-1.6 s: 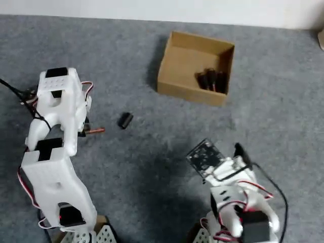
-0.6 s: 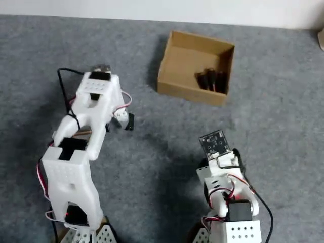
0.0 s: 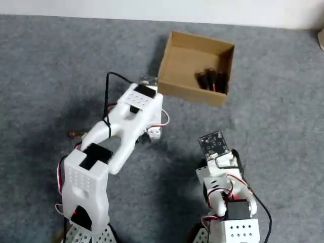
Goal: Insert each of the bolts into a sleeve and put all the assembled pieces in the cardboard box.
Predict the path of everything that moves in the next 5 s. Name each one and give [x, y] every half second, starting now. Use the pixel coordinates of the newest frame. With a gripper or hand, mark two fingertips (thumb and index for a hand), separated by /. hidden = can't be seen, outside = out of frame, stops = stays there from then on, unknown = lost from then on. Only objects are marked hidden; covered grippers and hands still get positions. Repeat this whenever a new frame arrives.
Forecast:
black sleeve: hidden hidden [139, 120] [142, 119] [146, 116] [149, 114] hidden hidden hidden hidden hidden
left gripper: [137, 141]/[145, 141] [128, 132]/[136, 132] [119, 122]/[126, 123] [116, 125]/[125, 126] [113, 131]/[126, 132] [106, 136]/[119, 135] [87, 133]/[100, 133] [72, 132]/[87, 133] [62, 135]/[76, 133] stops
right gripper: [204, 159]/[233, 149] [204, 159]/[233, 148] [204, 158]/[233, 147] [203, 157]/[232, 146] [202, 156]/[232, 145] [196, 157]/[226, 144] [155, 136]/[182, 115] [131, 121]/[154, 97] [142, 125]/[160, 109] [143, 121]/[161, 108] [145, 118]/[161, 110]

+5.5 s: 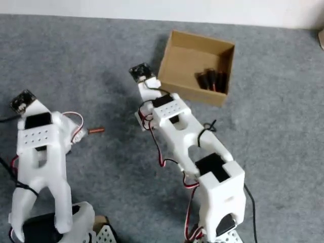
copper bolt: [86, 132] [86, 132] [86, 132] [86, 134] [81, 144] [68, 109] [85, 111] [101, 113] [110, 111] [122, 113] [125, 119]
black sleeve: hidden hidden hidden hidden hidden hidden hidden [136, 141] [141, 145] [143, 147] [144, 147]
left gripper: [64, 140]/[76, 131] [69, 143]/[75, 125] [71, 143]/[76, 125] [72, 140]/[76, 132] [70, 142]/[75, 138] [62, 99]/[71, 98] [75, 100]/[88, 98] [88, 101]/[104, 98] [93, 101]/[109, 94] [106, 102]/[121, 96] [110, 107]/[126, 102]
right gripper: [145, 117]/[154, 112] [145, 117]/[154, 112] [145, 117]/[154, 112] [145, 117]/[154, 112] [145, 117]/[154, 112] [123, 91]/[133, 85] [123, 112]/[134, 104] [124, 133]/[135, 124] [130, 143]/[141, 132] [132, 144]/[143, 134] [132, 144]/[143, 134]

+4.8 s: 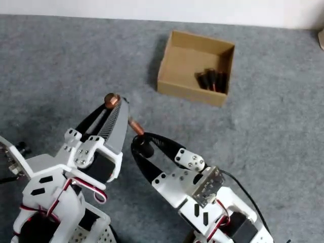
copper bolt: [125, 114] [127, 126] [138, 134] [128, 125] [126, 123] [133, 128] [138, 140] [142, 146] [144, 148] [150, 142] [181, 104]
black sleeve: [144, 147] [144, 147] hidden [146, 145] [145, 146] [144, 148] hidden hidden hidden [150, 142] [181, 104]
left gripper: [110, 103]/[125, 98] [111, 113]/[127, 109] [126, 120]/[141, 118] [115, 111]/[130, 109] [113, 110]/[128, 107] [122, 115]/[136, 113] [128, 128]/[142, 127] [128, 130]/[149, 133] [116, 128]/[145, 135] [96, 129]/[123, 132] [89, 124]/[98, 124]
right gripper: [132, 144]/[143, 134] [132, 144]/[143, 134] [134, 144]/[145, 133] [135, 143]/[146, 132] [134, 144]/[145, 133] [133, 146]/[144, 135] [132, 146]/[143, 135] [132, 146]/[143, 135] [132, 146]/[143, 135] [138, 139]/[149, 129] [172, 99]/[184, 94]

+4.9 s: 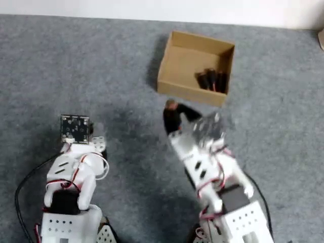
copper bolt: [175, 115] [206, 59] hidden hidden hidden [194, 79] stops
black sleeve: [175, 115] [206, 59] hidden hidden hidden [193, 78] stops
left gripper: [91, 123]/[101, 124] [81, 127]/[88, 125] [82, 127]/[89, 125] [83, 127]/[90, 125] [87, 130]/[94, 129] [92, 133]/[99, 132] [93, 138]/[100, 138] [94, 144]/[101, 145] [95, 150]/[102, 151] [92, 156]/[100, 158] [91, 160]/[98, 161]
right gripper: [165, 110]/[178, 104] [198, 55]/[211, 53] [205, 70]/[215, 69] [202, 74]/[215, 72] [213, 66]/[230, 63] [223, 57]/[245, 55] [222, 82]/[248, 82] [218, 116]/[248, 117] [215, 149]/[248, 152] [220, 161]/[245, 165] [223, 168]/[243, 172]
human hand: outside outside [222, 237]/[234, 210] [224, 237]/[216, 215] outside outside outside outside outside outside outside

